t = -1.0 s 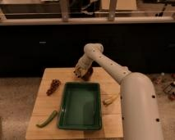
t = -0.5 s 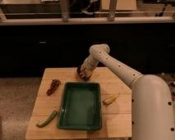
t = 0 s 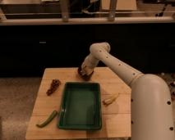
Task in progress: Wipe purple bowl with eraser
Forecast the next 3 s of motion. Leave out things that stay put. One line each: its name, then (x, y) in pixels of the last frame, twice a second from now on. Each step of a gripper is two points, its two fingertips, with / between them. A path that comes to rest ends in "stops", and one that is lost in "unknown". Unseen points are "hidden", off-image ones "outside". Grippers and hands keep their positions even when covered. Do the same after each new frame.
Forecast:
robot's right gripper: (83, 71)/(83, 70) (80, 69)/(79, 69) (78, 70)/(77, 69) (82, 73)/(81, 72) (85, 72)/(84, 71) (84, 71)/(83, 70) (83, 71)/(82, 70)

